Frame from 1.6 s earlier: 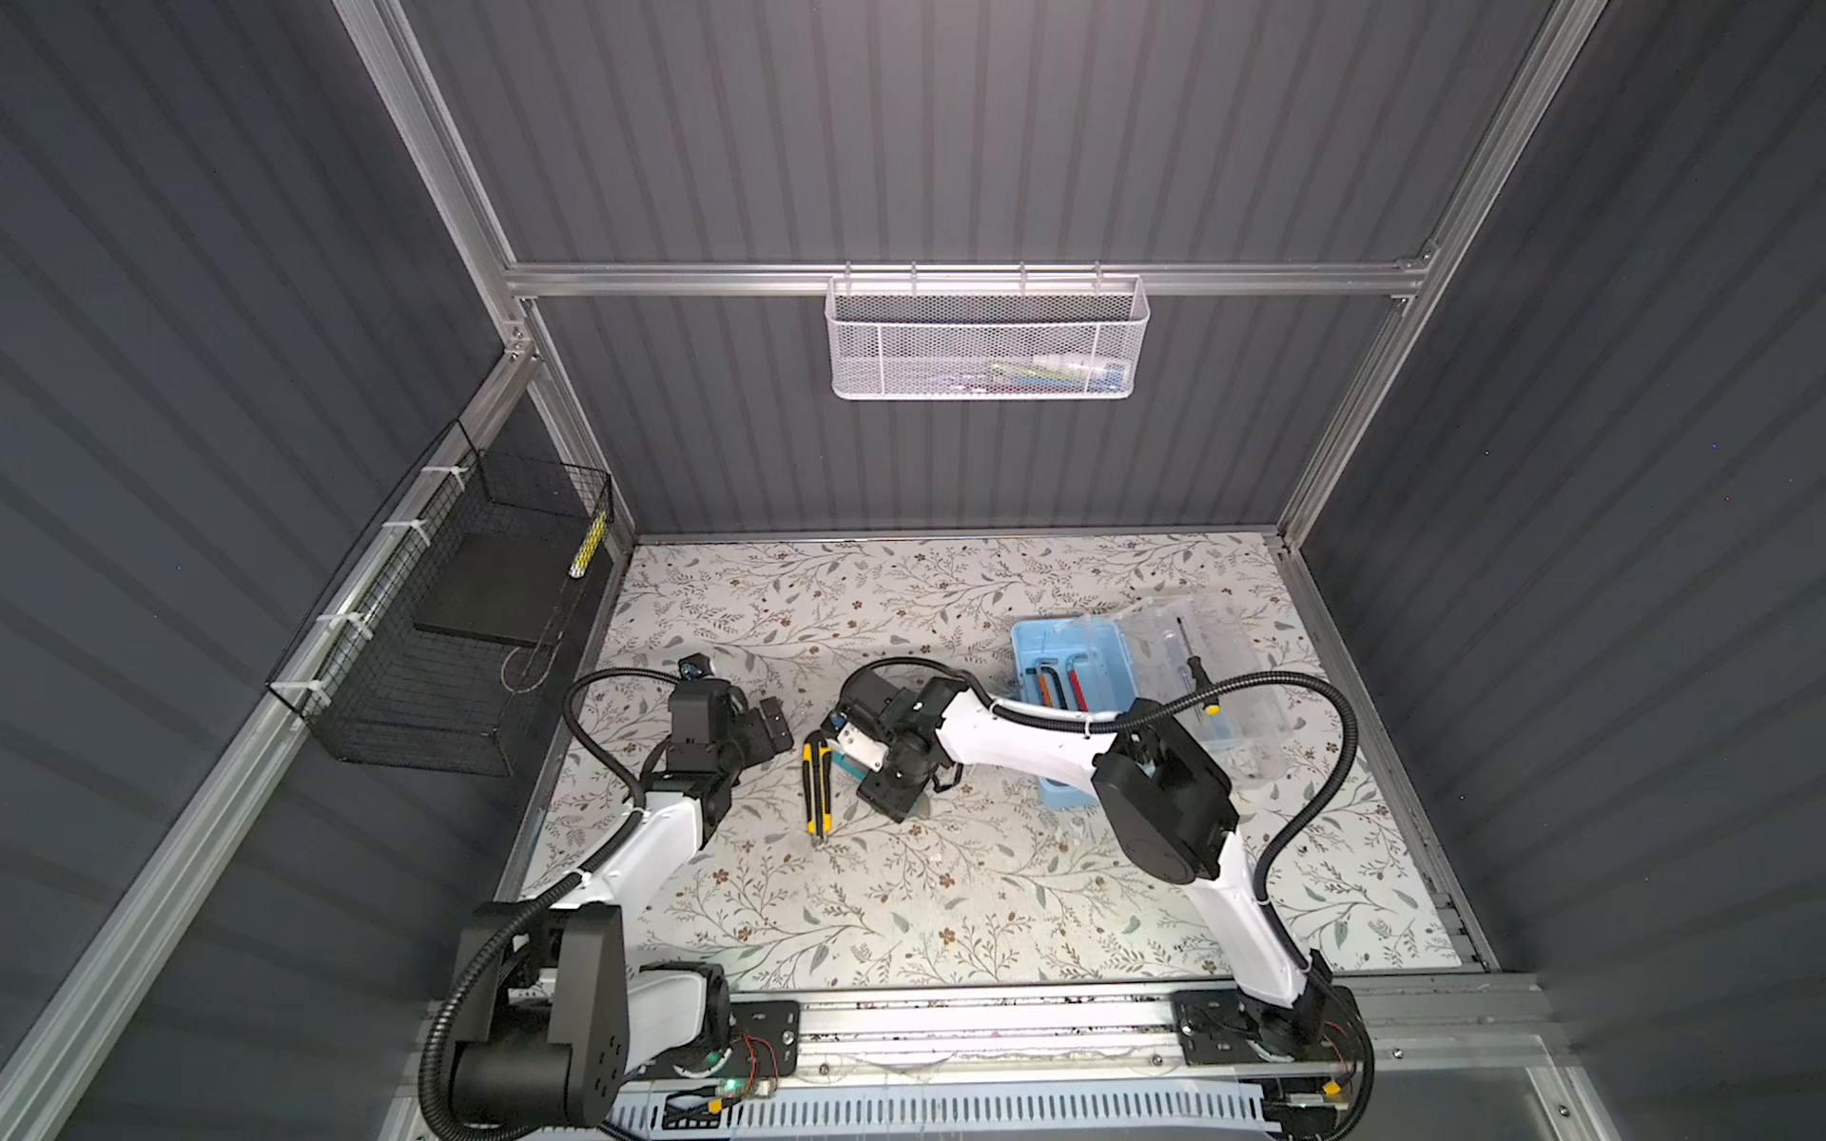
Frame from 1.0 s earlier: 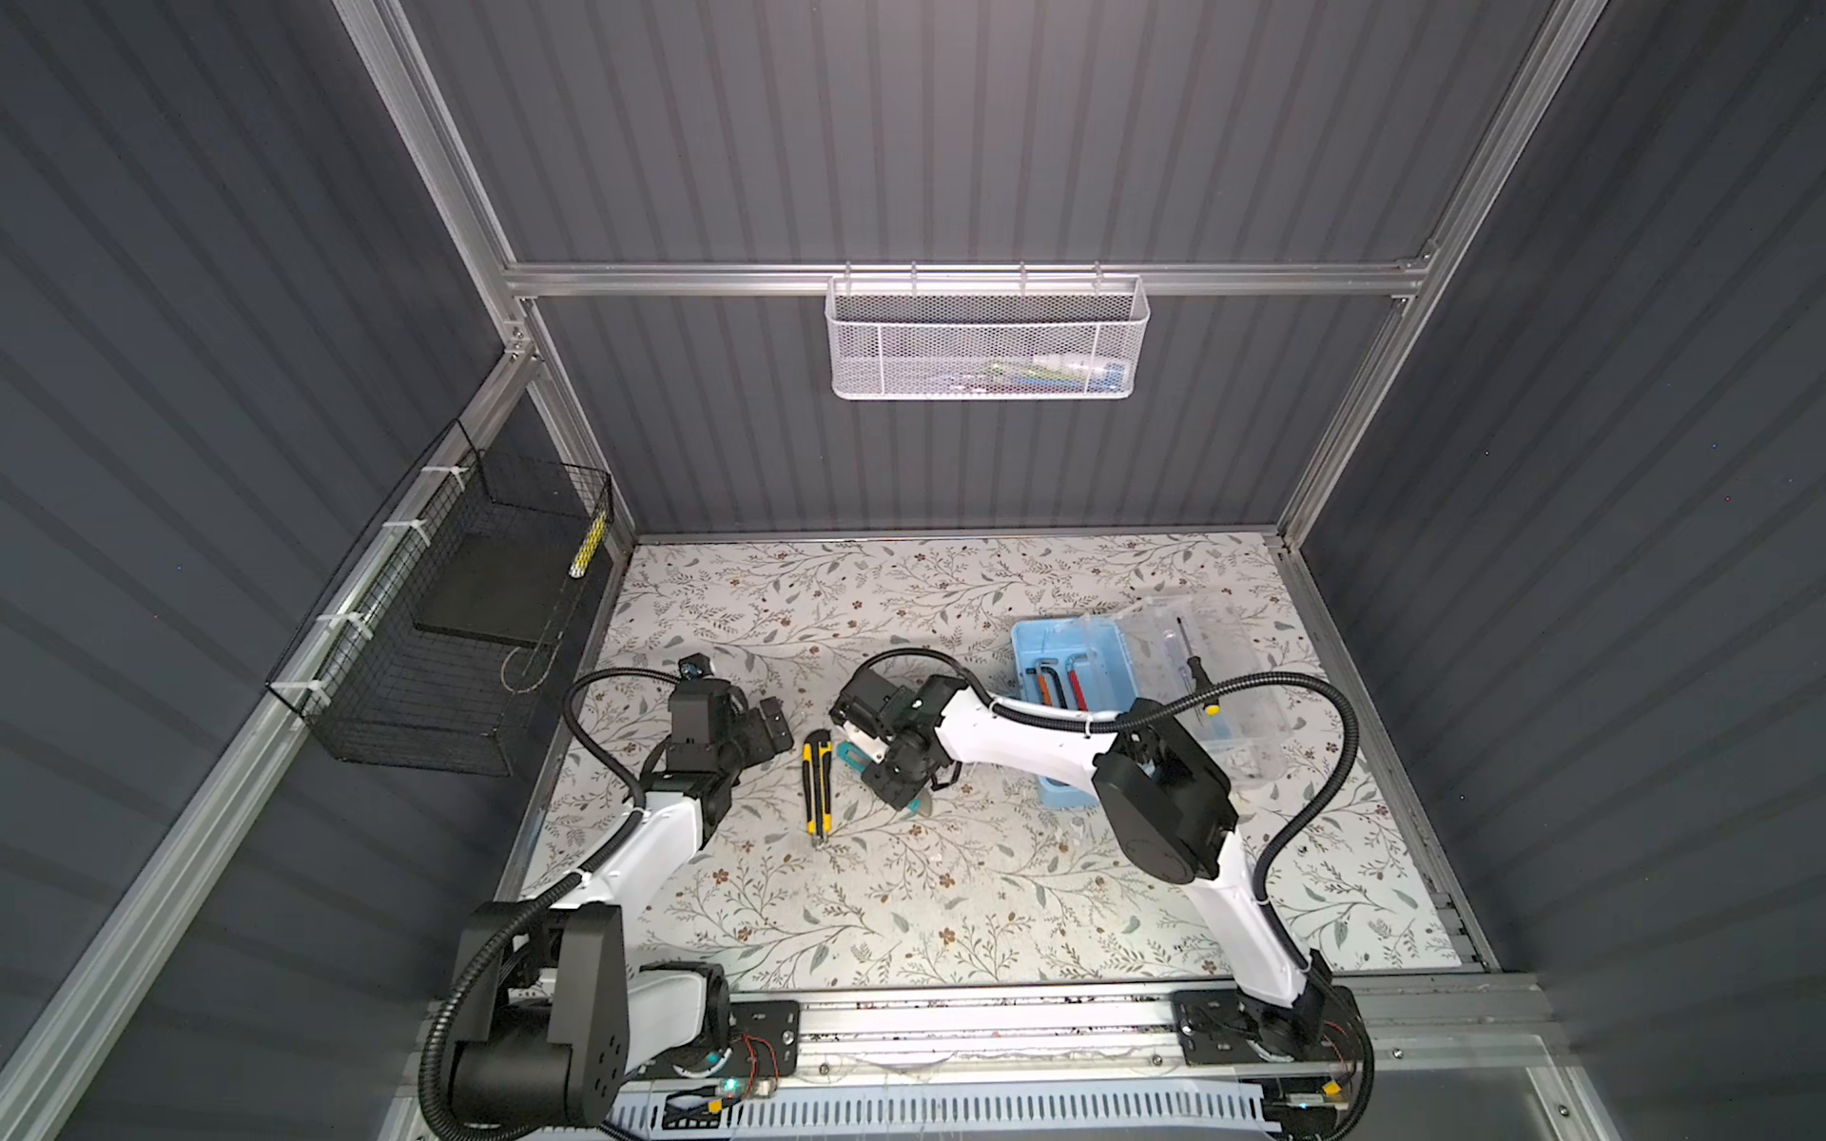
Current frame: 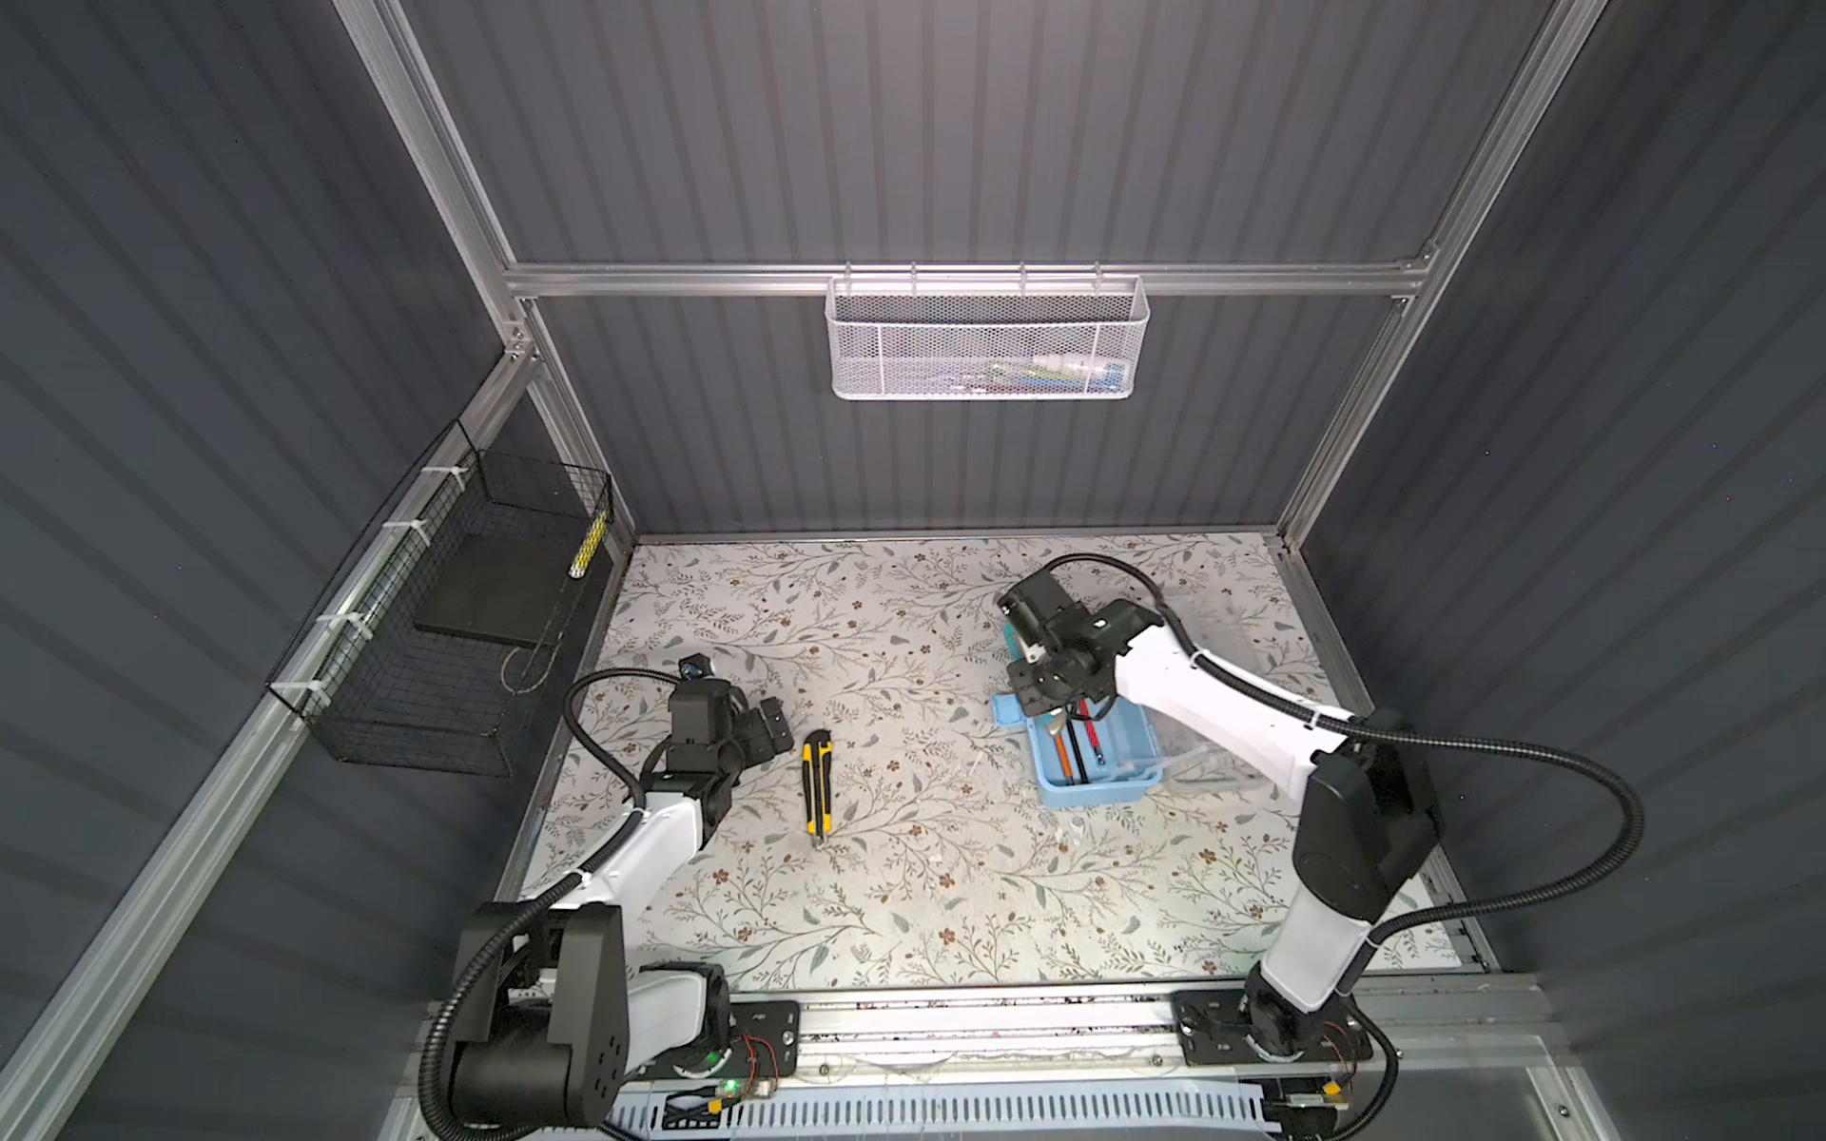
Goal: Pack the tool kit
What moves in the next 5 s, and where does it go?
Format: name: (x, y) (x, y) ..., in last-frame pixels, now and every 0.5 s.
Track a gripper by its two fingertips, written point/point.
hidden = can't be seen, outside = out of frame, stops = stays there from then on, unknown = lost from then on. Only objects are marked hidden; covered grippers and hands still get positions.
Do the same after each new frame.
teal utility knife: (1027, 665) (1064, 680) (1102, 695) (1119, 700) (1118, 699) hidden hidden (1118, 699) stops
robot's left gripper: (711, 735)/(777, 711) (711, 735)/(777, 711) (711, 735)/(777, 711) (733, 737)/(794, 710) (788, 806)/(846, 776) (800, 820)/(858, 790) (829, 815)/(892, 793) (693, 777)/(750, 732) (676, 781)/(724, 731) (670, 770)/(721, 722) (683, 754)/(730, 709)
robot's right gripper: (1031, 690)/(1051, 683) (1115, 691)/(1136, 685) (1119, 697)/(1145, 691) (1101, 681)/(1139, 672) (1030, 684)/(1066, 672) (1003, 701)/(1037, 689) (987, 716)/(1022, 700) (862, 790)/(898, 752) (822, 822)/(858, 781) (810, 811)/(839, 778) (821, 802)/(839, 782)

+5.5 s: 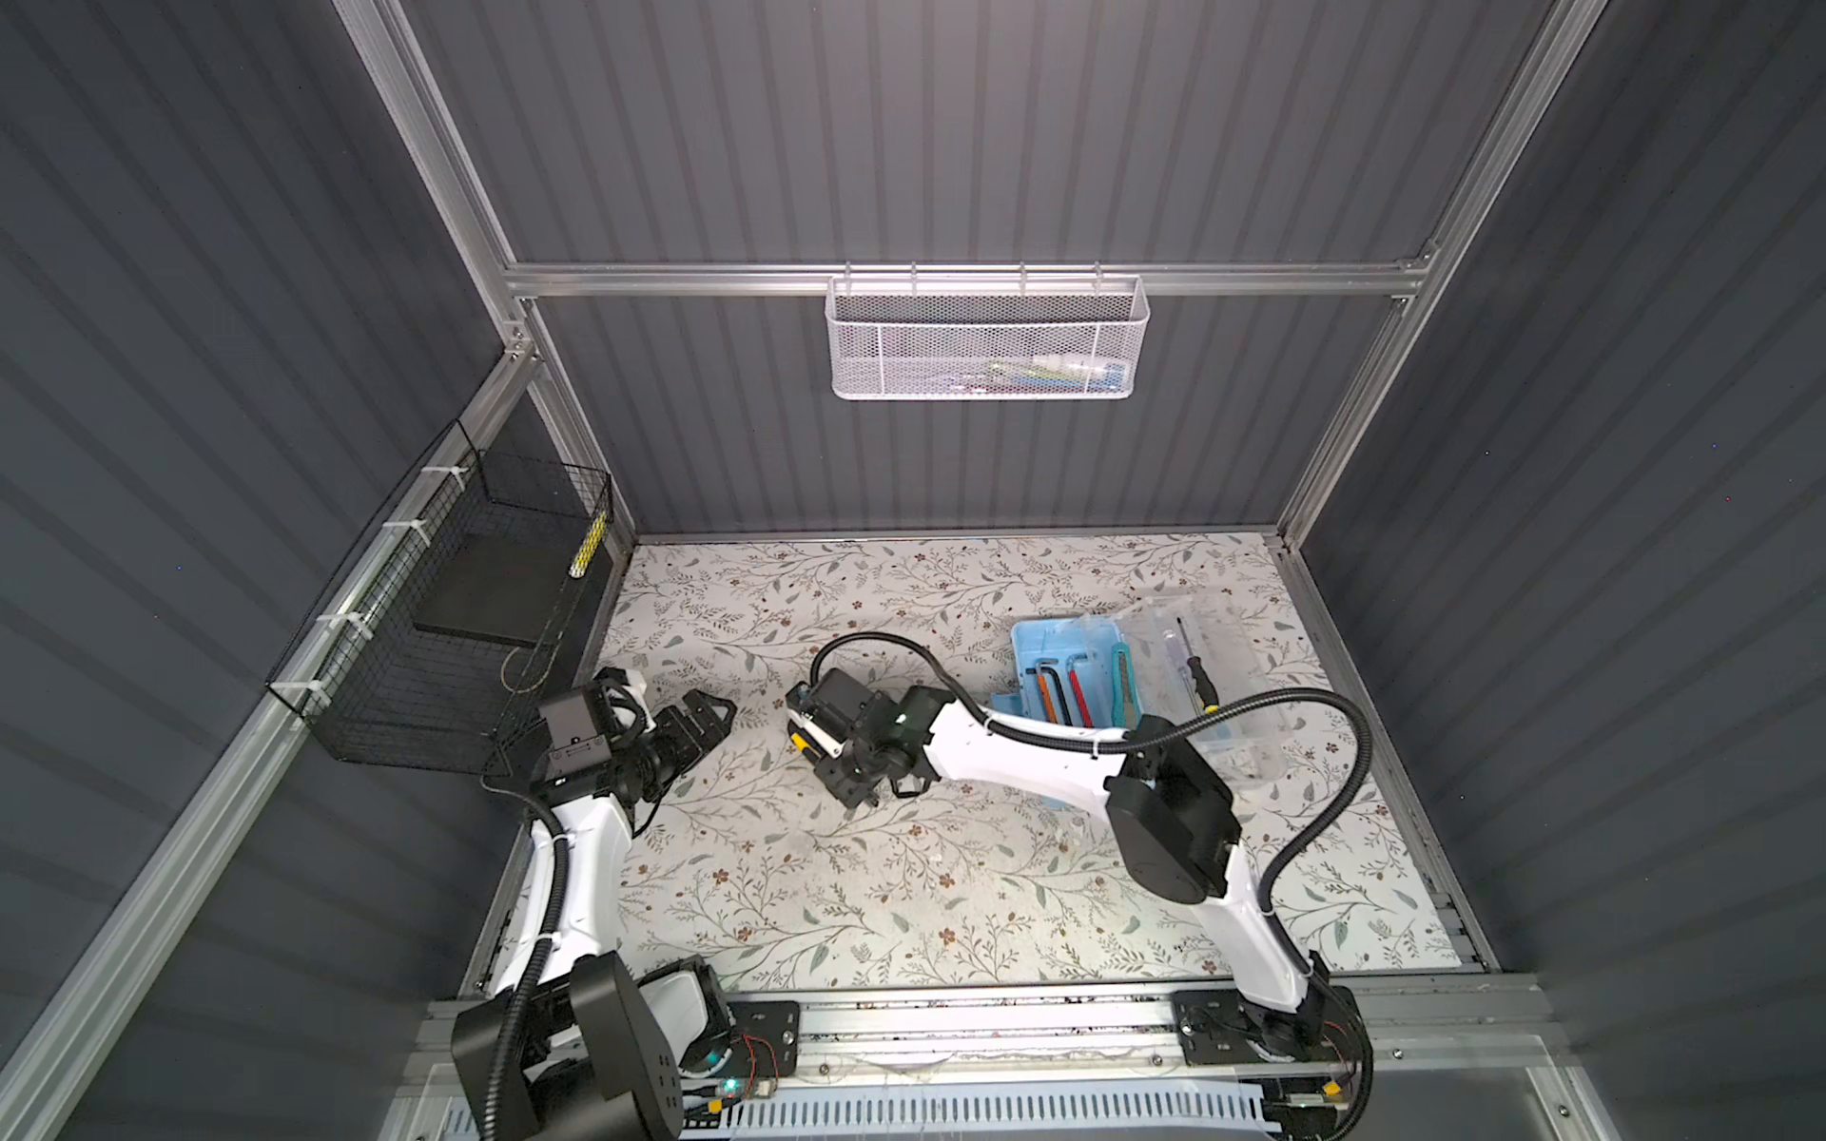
yellow and black utility knife: (822, 764) (987, 676) (1113, 673) (1130, 678) stops
robot's left gripper: (688, 751)/(734, 707) (719, 739)/(768, 703) (735, 744)/(786, 712) (735, 745)/(787, 713) (739, 737)/(791, 707) (832, 726)/(887, 711) (919, 703)/(974, 698) (965, 706)/(1016, 703) (984, 693)/(1034, 693) (994, 700)/(1043, 702) (992, 707)/(1042, 708)
robot's right gripper: (831, 777)/(848, 760) (988, 695)/(1010, 685) (1109, 692)/(1133, 688) (1138, 697)/(1162, 693) (1122, 692)/(1166, 682) (1206, 648)/(1264, 652) (1231, 642)/(1284, 665) (1220, 623)/(1264, 649) (1216, 627)/(1255, 656) (1198, 623)/(1239, 651) (1219, 637)/(1263, 670)

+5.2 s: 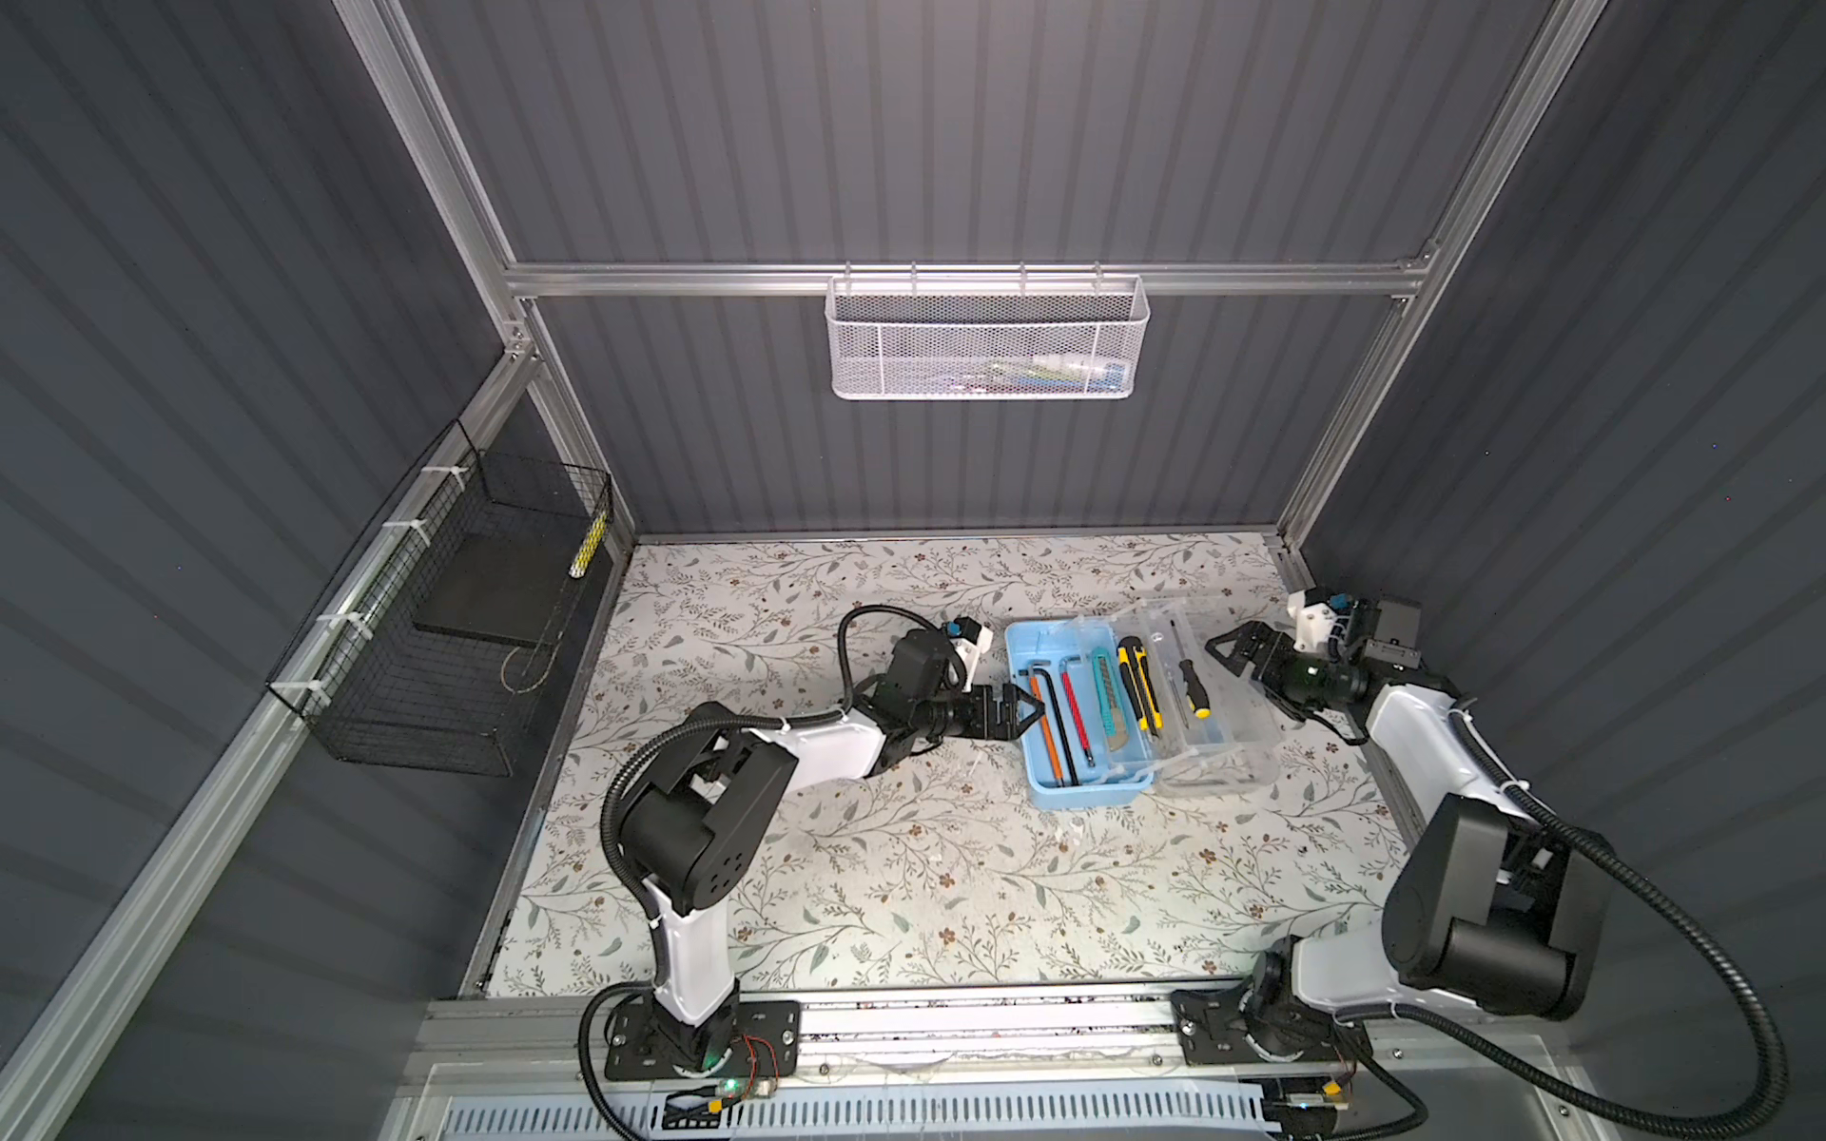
teal utility knife: (1107, 702) (1076, 696) (1067, 696) (1081, 698) (1084, 699) (1084, 699) (1084, 699) (1084, 699) (1083, 698) (1072, 694) (1049, 689)
yellow and black utility knife: (1138, 685) (1110, 685) (1101, 682) (1116, 687) (1118, 687) (1118, 687) (1118, 687) (1118, 687) (1117, 686) (1105, 682) (1078, 677)
blue toolbox with clear lid: (1138, 702) (1116, 702) (1116, 699) (1116, 704) (1116, 705) (1116, 705) (1116, 705) (1116, 705) (1116, 703) (1111, 697) (1098, 687)
robot's right gripper: (1208, 646)/(1249, 679) (1175, 646)/(1215, 675) (1159, 650)/(1209, 673) (1176, 651)/(1239, 671) (1258, 666)/(1303, 693) (1216, 696)/(1250, 728) (1223, 685)/(1240, 725) (1220, 669)/(1222, 708) (1219, 672)/(1220, 713) (1216, 662)/(1217, 701) (1206, 626)/(1206, 661)

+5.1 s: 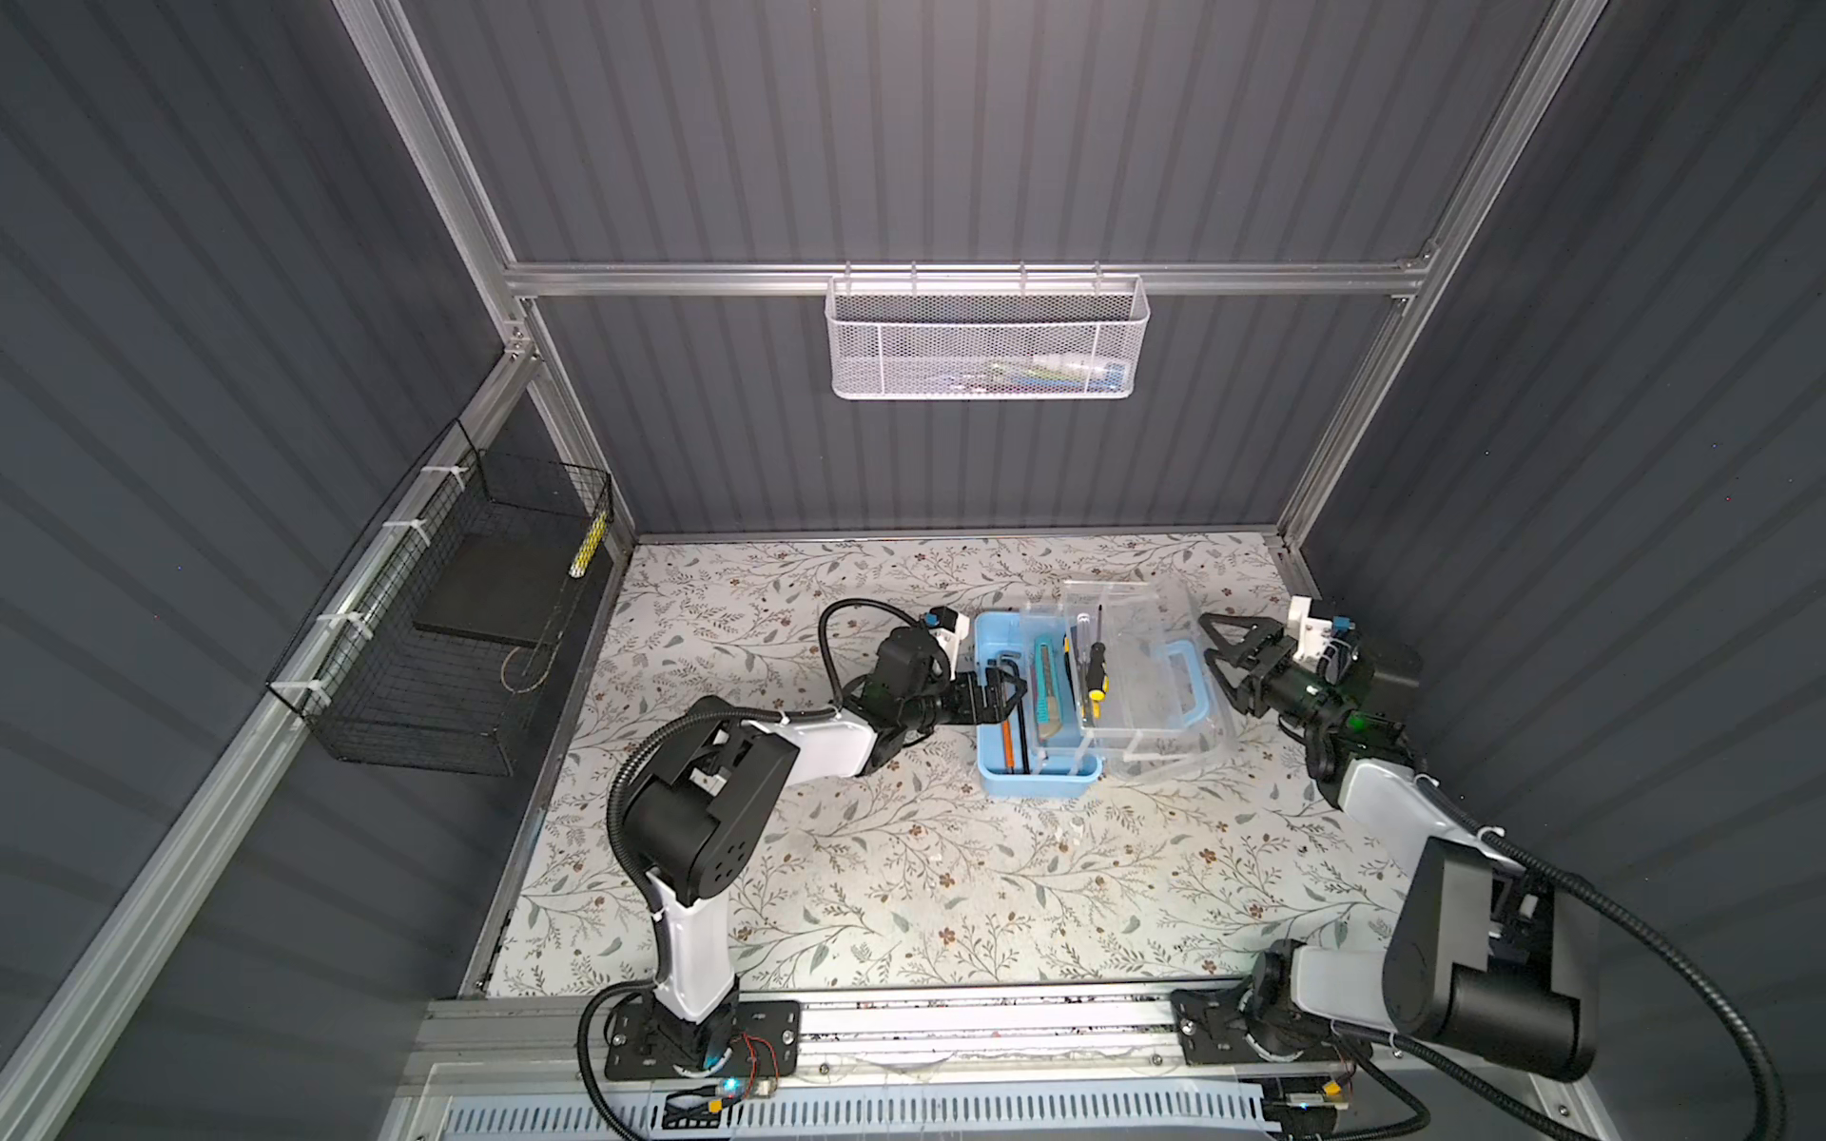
teal utility knife: (1044, 687) (1023, 685) (985, 681) (964, 680) (962, 685) hidden hidden hidden hidden hidden hidden
yellow and black utility knife: (1073, 676) (1049, 674) (1010, 673) (984, 672) (985, 681) (989, 694) (993, 705) (993, 705) (993, 705) hidden (1027, 693)
blue toolbox with clear lid: (1096, 685) (1081, 680) (1040, 683) (1009, 691) (1005, 697) (1006, 703) (1007, 707) (1007, 707) (1007, 707) (1030, 702) (1041, 699)
robot's left gripper: (978, 690)/(1028, 688) (959, 689)/(1007, 683) (927, 645)/(979, 642) (871, 668)/(929, 661) (822, 678)/(886, 670) (805, 688)/(871, 680) (802, 697)/(869, 690) (854, 722)/(908, 723) (834, 752)/(892, 752) (837, 752)/(899, 752) (871, 743)/(931, 743)
robot's right gripper: (1200, 620)/(1202, 655) (1143, 601)/(1159, 630) (1074, 610)/(1103, 632) (1005, 605)/(1045, 621) (932, 607)/(974, 617) (869, 638)/(912, 644) (886, 633)/(937, 631) (961, 681)/(1012, 677) (943, 684)/(993, 665) (993, 725)/(1039, 693) (1040, 718)/(1096, 694)

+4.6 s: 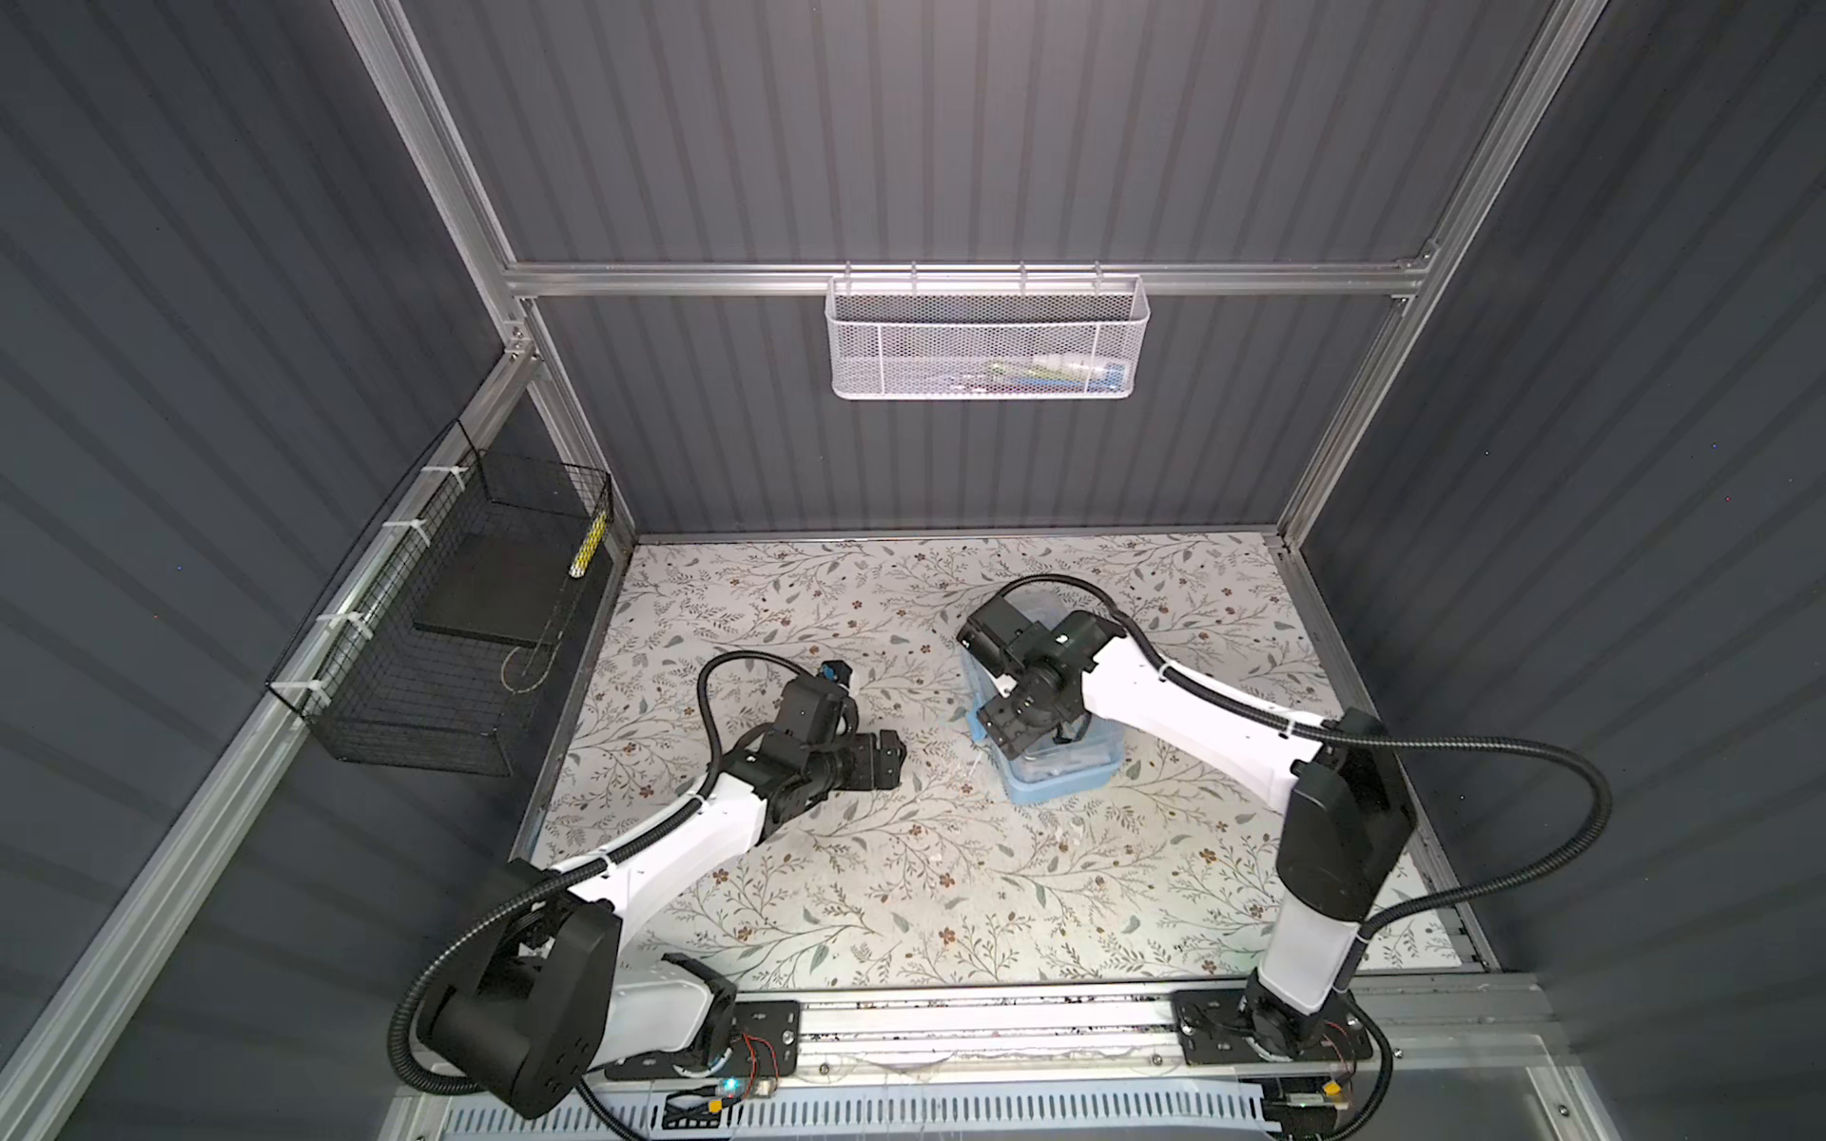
robot's left gripper: (842, 752)/(904, 752) (881, 736)/(940, 737) (896, 729)/(955, 758) (915, 732)/(971, 764) (926, 720)/(982, 749) (928, 710)/(985, 736) (912, 704)/(971, 728) (894, 686)/(957, 708) (901, 687)/(963, 704) (937, 698)/(956, 700) (954, 685)/(960, 685)
robot's right gripper: (1005, 733)/(1052, 699) (1051, 693)/(1108, 677) (1056, 627)/(1103, 633) (1049, 609)/(1089, 620) (1039, 614)/(1076, 627) (1041, 611)/(1076, 624) (1039, 614)/(1075, 625) (1036, 618)/(1072, 628) (1035, 625)/(1072, 635) stops

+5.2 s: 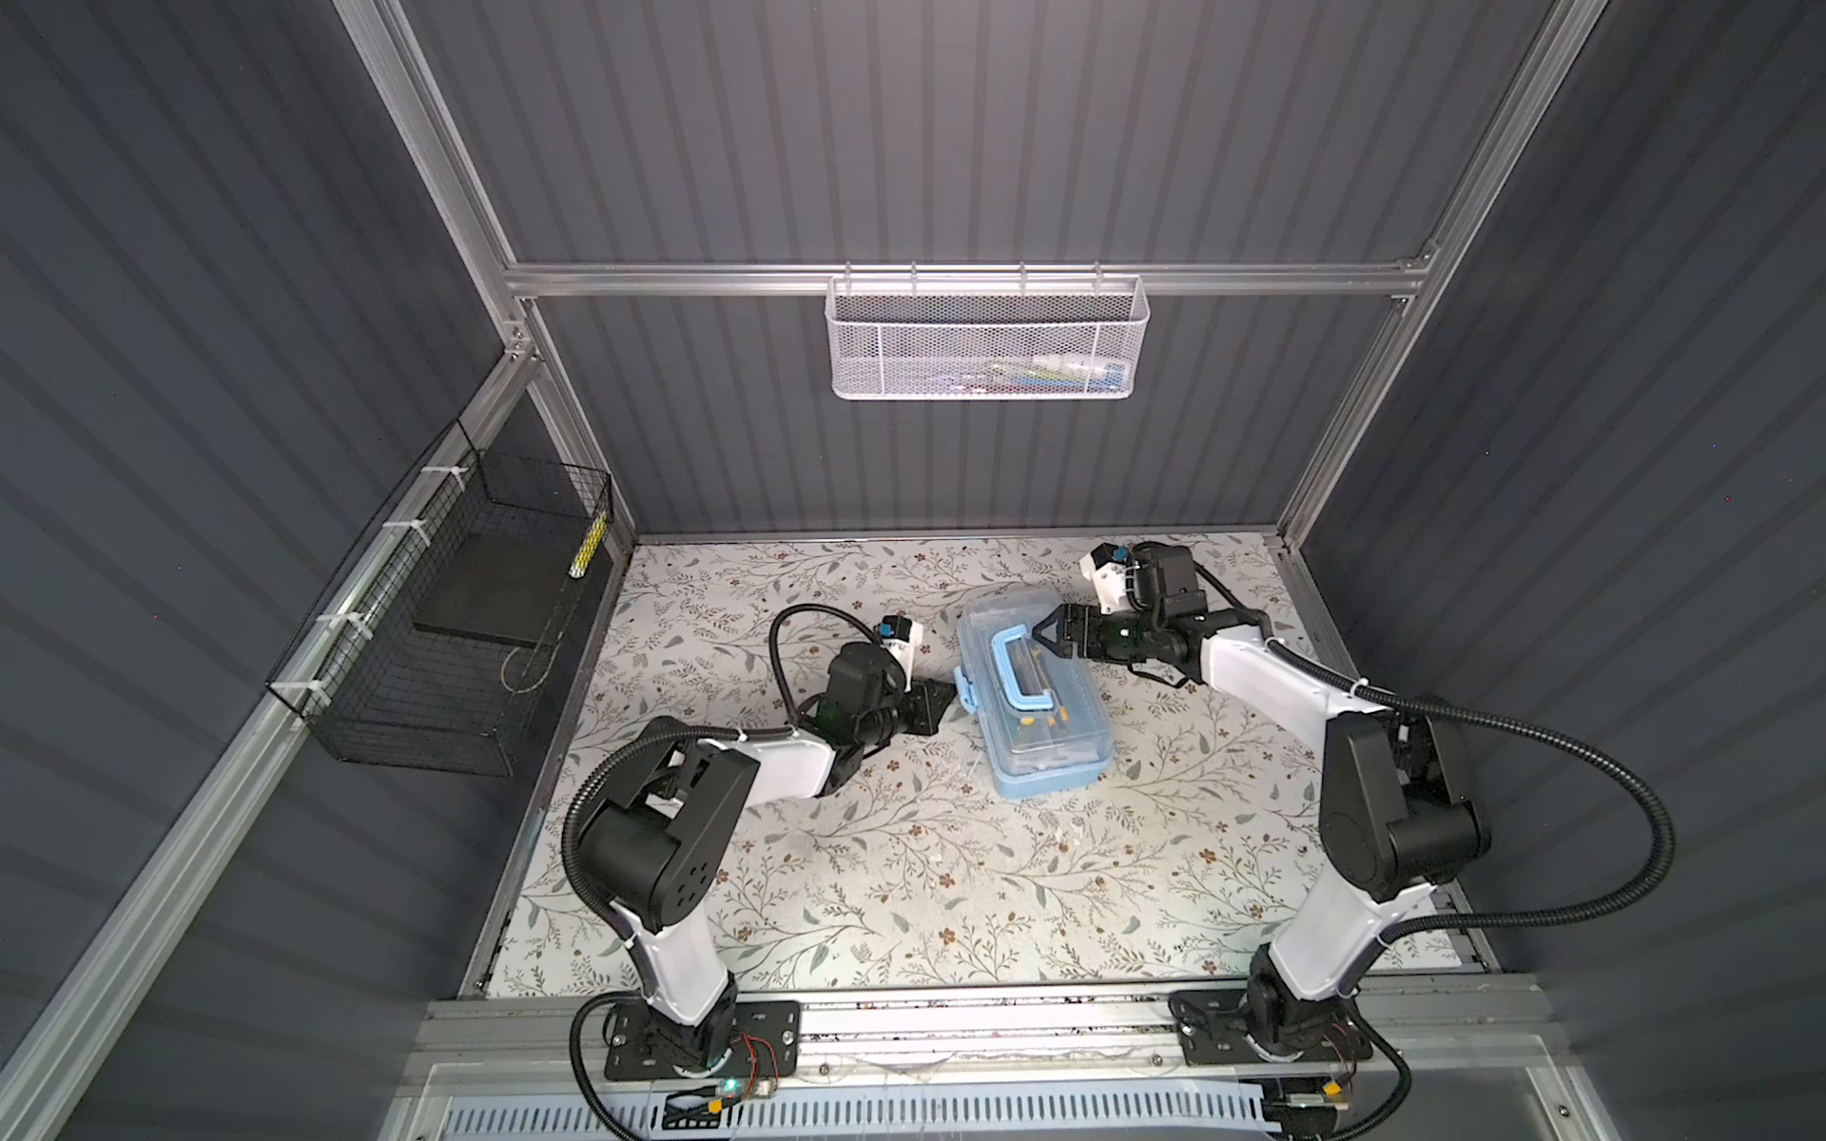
robot's left gripper: (947, 689)/(955, 689) (940, 697)/(944, 697) (943, 685)/(945, 685) (955, 673)/(957, 674) (934, 706)/(960, 706) (953, 720)/(958, 719) (940, 712)/(956, 711) (944, 711)/(962, 710) (945, 717)/(960, 715) (957, 722)/(970, 721) (966, 720)/(971, 720)

